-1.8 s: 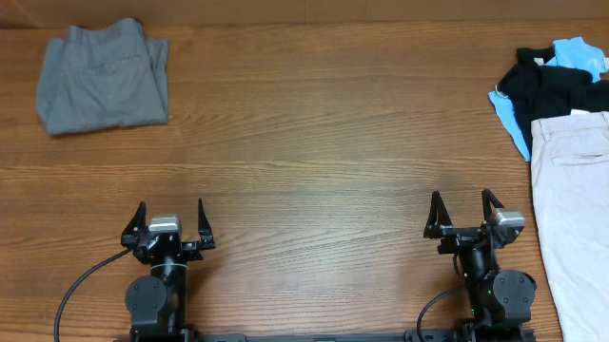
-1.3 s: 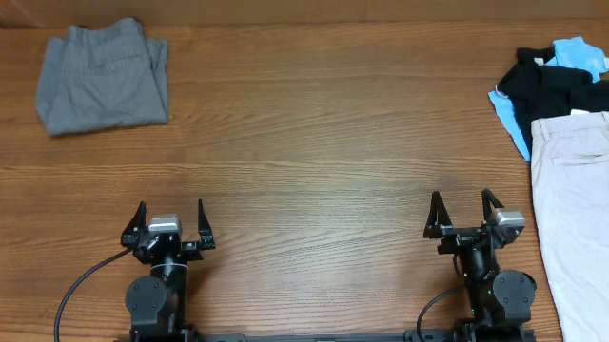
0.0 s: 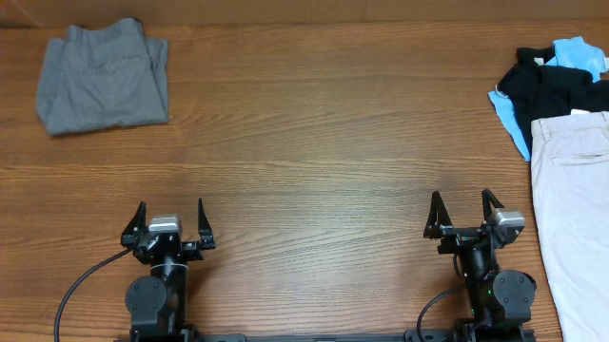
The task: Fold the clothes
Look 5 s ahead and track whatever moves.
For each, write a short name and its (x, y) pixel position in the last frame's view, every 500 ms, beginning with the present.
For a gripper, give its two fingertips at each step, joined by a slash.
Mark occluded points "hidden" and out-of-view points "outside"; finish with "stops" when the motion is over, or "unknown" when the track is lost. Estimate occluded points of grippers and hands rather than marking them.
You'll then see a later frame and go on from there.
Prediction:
robot's right gripper: (435, 194)/(483, 192) (422, 198)/(462, 188) (415, 222)/(447, 187) (489, 88)/(549, 100) (499, 85)/(553, 93) (526, 126)/(575, 131) (532, 125)/(577, 134) (524, 127)/(568, 136) (532, 133)/(560, 138) (547, 136)/(548, 136) (527, 125)/(569, 138)

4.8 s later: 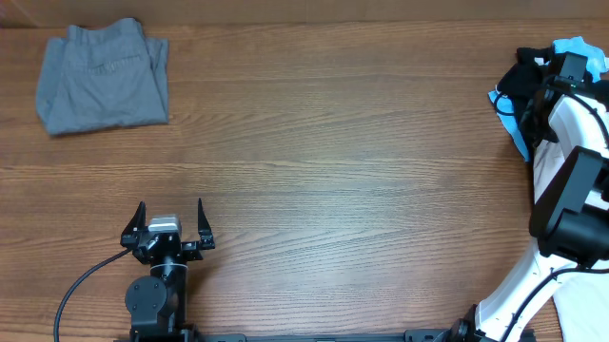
robot's right gripper: (545, 131)/(554, 133) (521, 123)/(566, 138) (549, 91)/(596, 115) (540, 83)/(586, 111) (558, 75)/(607, 105) (531, 114)/(577, 136) stops

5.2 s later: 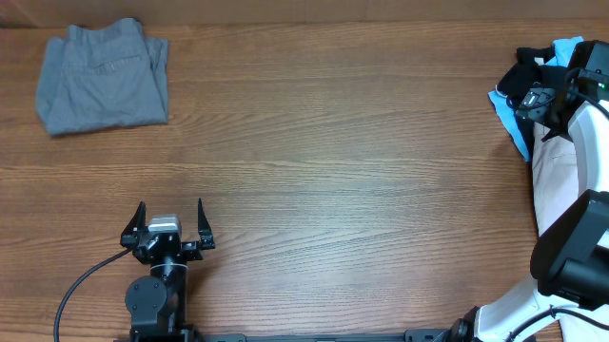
beige shorts: (578, 220) (578, 220) (578, 220) (578, 220) (578, 220) (578, 220) (578, 220) (578, 222) (579, 226) (576, 232) (559, 222)
black garment: (579, 152) (579, 152) (579, 152) (579, 152) (579, 152) (579, 152) (579, 152) (579, 152) (579, 152) (573, 151) (562, 148)
light blue garment: (573, 133) (573, 133) (573, 133) (573, 133) (573, 133) (573, 133) (573, 133) (573, 133) (573, 133) (567, 131) (554, 128)
robot's right gripper: (532, 110)/(579, 132) (538, 104)/(586, 125) (544, 101)/(593, 121) (532, 124)/(580, 139) (526, 132)/(570, 146) (528, 135)/(572, 148) (535, 139)/(573, 151) (548, 143)/(553, 145) (552, 142)/(553, 142) (557, 124)/(558, 125) (510, 105)/(511, 105)

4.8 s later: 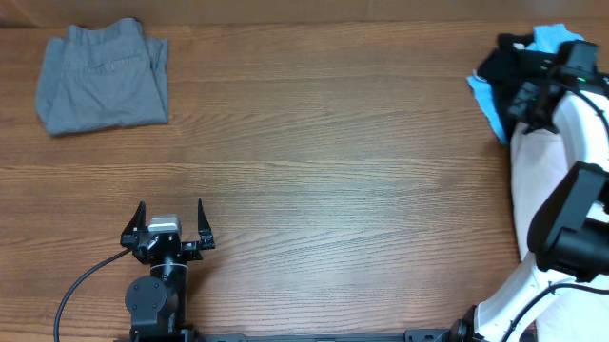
beige shorts: (565, 230) (549, 210) (533, 191) (430, 169) (354, 184) (357, 186) (357, 186) (357, 186) (357, 186) (356, 186) (361, 184)
black garment: (564, 148) (558, 147) (552, 147) stops
light blue garment: (557, 128) (550, 127) (544, 126) stops
robot's right gripper: (524, 112)/(525, 113) (537, 94)/(539, 94) (500, 70)/(501, 70) (354, 86)/(356, 86) (243, 160)/(264, 155) (332, 107)/(380, 114) (450, 134)/(496, 155) (458, 167)/(496, 192) (447, 169)/(481, 193) (452, 176)/(478, 192) (462, 188)/(463, 188)

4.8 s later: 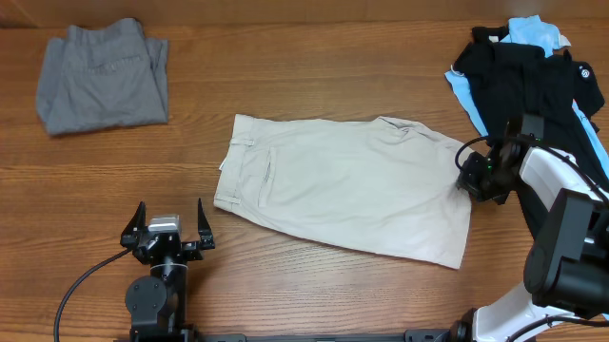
beige shorts: (356, 186) (369, 181) (375, 178) (364, 179) (369, 179) (382, 179) (384, 180) stops
robot's left gripper: (146, 204)/(199, 200) (146, 204)/(199, 201) (146, 204)/(199, 201) (146, 204)/(199, 200) (145, 204)/(199, 200) (145, 204)/(199, 200) (145, 204)/(199, 200) (145, 204)/(199, 200) (146, 204)/(199, 201) (145, 204)/(198, 200) (189, 194)/(237, 210)
robot's right gripper: (458, 184)/(464, 188) (487, 167)/(488, 167) (466, 153)/(467, 153) (411, 156)/(412, 156) (436, 153)/(439, 154) (479, 149)/(524, 173) (442, 168)/(465, 178) (470, 198)/(498, 222) (490, 152)/(527, 187) (470, 156)/(511, 187) (461, 169)/(502, 200)

